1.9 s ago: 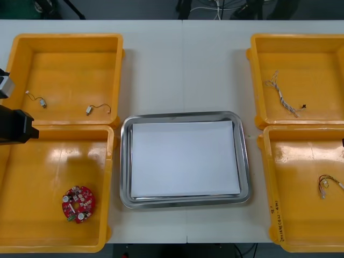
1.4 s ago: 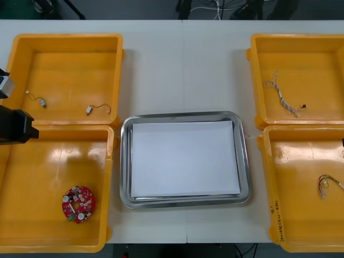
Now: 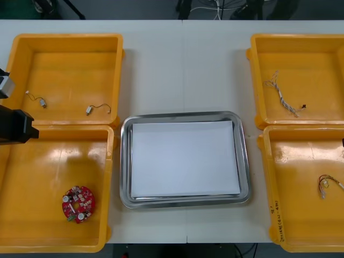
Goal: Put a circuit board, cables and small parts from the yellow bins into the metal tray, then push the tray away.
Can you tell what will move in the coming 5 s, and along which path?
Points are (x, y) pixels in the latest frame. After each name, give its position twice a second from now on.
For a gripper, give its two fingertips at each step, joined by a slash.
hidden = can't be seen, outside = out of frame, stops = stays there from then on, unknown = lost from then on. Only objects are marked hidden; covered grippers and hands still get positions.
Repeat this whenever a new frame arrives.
robot's left gripper: (37, 135)/(17, 137) (37, 135)/(17, 137) (37, 135)/(17, 137) (37, 135)/(17, 137) (41, 144)/(21, 146) (44, 145)/(24, 147) (44, 149)/(25, 149) (39, 173)/(22, 166) (58, 187)/(42, 177) (52, 197)/(40, 182) (59, 202)/(48, 187)
robot's right gripper: (343, 144)/outside (343, 144)/outside (343, 144)/outside (343, 144)/outside (343, 144)/outside (343, 142)/outside outside outside outside (335, 188)/outside (339, 188)/outside

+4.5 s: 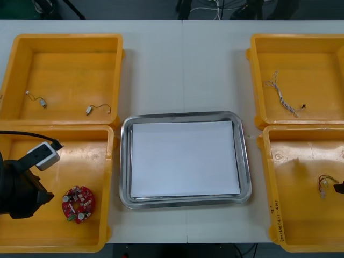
round red circuit board: (78, 204) (78, 204) (78, 204) (78, 204) (78, 204) (78, 204) (78, 204) (78, 204) (78, 204) (79, 202) (82, 198)
multicoloured wire harness: (336, 185) (336, 185) (336, 185) (336, 185) (336, 185) (336, 185) (336, 185) (336, 184) (336, 183) (338, 180) (341, 173)
robot's left gripper: (52, 197)/(40, 182) (59, 202)/(48, 187) (64, 213)/(53, 198) (68, 219)/(58, 203) (73, 225)/(63, 210) (71, 228)/(62, 213) (75, 231)/(65, 216) (76, 228)/(67, 213) (76, 228)/(67, 213) (75, 223)/(70, 214) (74, 217)/(73, 215)
robot's right gripper: (335, 188)/outside (339, 188)/outside (331, 186)/outside (337, 187)/outside (338, 189)/outside (335, 188)/outside (331, 185)/outside (337, 181)/(341, 179) (337, 179)/(338, 179) (334, 178)/(334, 178) outside

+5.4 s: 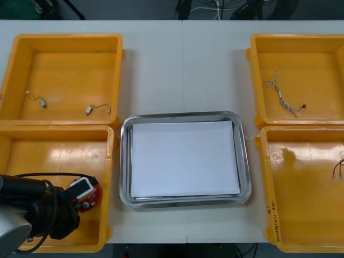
round red circuit board: (83, 195) (73, 184) (59, 174) (66, 156) (88, 150) (121, 152) (135, 158) (135, 167) (133, 172) (139, 173) (145, 175)
multicoloured wire harness: (343, 168) (343, 157) (343, 149) (332, 140) (315, 137) (301, 136) (296, 136) (295, 139) (296, 140) stops
robot's left gripper: (76, 211)/(75, 209) (67, 202)/(66, 200) (50, 193)/(48, 191) (52, 180)/(50, 177) (85, 168)/(83, 166) (118, 172)/(115, 170) (135, 178)/(133, 176) (132, 185)/(129, 183) (129, 192)/(126, 191) (136, 190)/(134, 188) (142, 192)/(140, 191)
robot's right gripper: outside outside outside outside (312, 131)/(312, 130) (295, 126)/(296, 126) (288, 130)/(288, 129) (290, 131)/(290, 131) stops

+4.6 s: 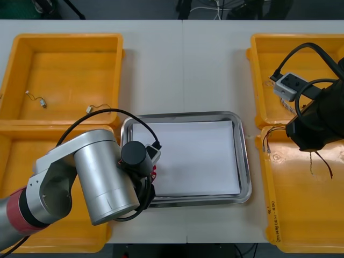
round red circuit board: (140, 173) (146, 176) stops
multicoloured wire harness: (298, 141) (297, 141) (297, 141) (291, 141) (286, 142) (262, 143) (231, 146) (225, 157) (221, 169) (217, 176) (215, 179)
robot's left gripper: (137, 190)/(135, 188) (142, 192)/(140, 191) (144, 192)/(142, 191) (153, 197)/(138, 187) (155, 191)/(139, 182) (144, 172)/(127, 165) (143, 144)/(125, 139) (124, 124)/(105, 121) (96, 103)/(77, 102) (72, 92)/(53, 92) (52, 91)/(32, 90)
robot's right gripper: (291, 133)/(291, 133) (291, 133)/(291, 133) (291, 133)/(291, 133) (291, 133)/(291, 133) (287, 134)/(287, 134) (256, 138)/(256, 138) (220, 139)/(220, 139) (213, 152)/(213, 151) (208, 165)/(208, 165) (202, 171)/(202, 171) (203, 177)/(203, 177)

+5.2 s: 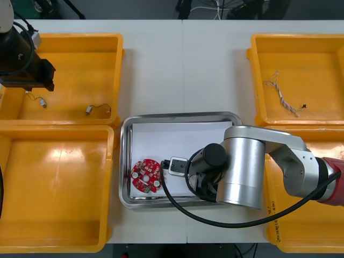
small silver part with wire: (38, 100) (38, 100) (38, 100) (38, 100) (38, 100) (38, 100) hidden (38, 100) (38, 100) (32, 100) (37, 91)
robot's left gripper: (51, 89)/(32, 89) (49, 84)/(30, 85) (47, 85)/(28, 87) (46, 88)/(29, 90) (47, 93)/(30, 95) (50, 94)/(33, 96) (50, 101)/(34, 103) (44, 103)/(41, 103) (45, 104)/(42, 104) (41, 101)/(37, 101) (37, 90)/(33, 90)
robot's right gripper: (202, 181)/(203, 173) (202, 182)/(205, 165) (213, 172)/(218, 154) (228, 140)/(237, 124) (256, 114)/(268, 100) (287, 95)/(302, 87) (296, 84)/(313, 79) (301, 73)/(318, 70) (301, 72)/(319, 71) (289, 77)/(306, 76) (281, 79)/(297, 77)

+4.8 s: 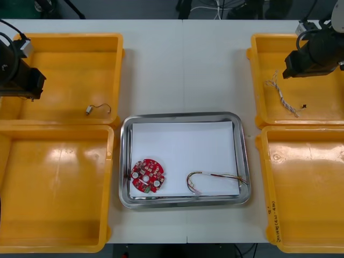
small silver part with wire: (28, 96) (49, 84) (101, 98) hidden hidden hidden hidden hidden hidden (142, 130) (142, 130)
twisted white and grey cable: (282, 96) (282, 96) (282, 96) (282, 96) (282, 96) (282, 97) (285, 96) (292, 86) (289, 78) (269, 75) (234, 94)
robot's left gripper: (37, 97)/(33, 97) (57, 82)/(53, 82) (107, 96)/(103, 96) (129, 123)/(125, 123) (146, 126)/(142, 126) (145, 132)/(141, 132) (151, 132)/(134, 132) (151, 132)/(135, 132) (145, 131)/(127, 130) (138, 108)/(120, 105) (111, 102)/(95, 99)
robot's right gripper: (284, 77)/(300, 75) (274, 84)/(289, 83) (273, 93)/(288, 92) (272, 95)/(287, 94) (277, 94)/(279, 94) (276, 95)/(276, 94) (280, 95)/(280, 95) (290, 84)/(291, 84) (285, 78)/(285, 78) (264, 76)/(264, 76) (229, 96)/(229, 95)

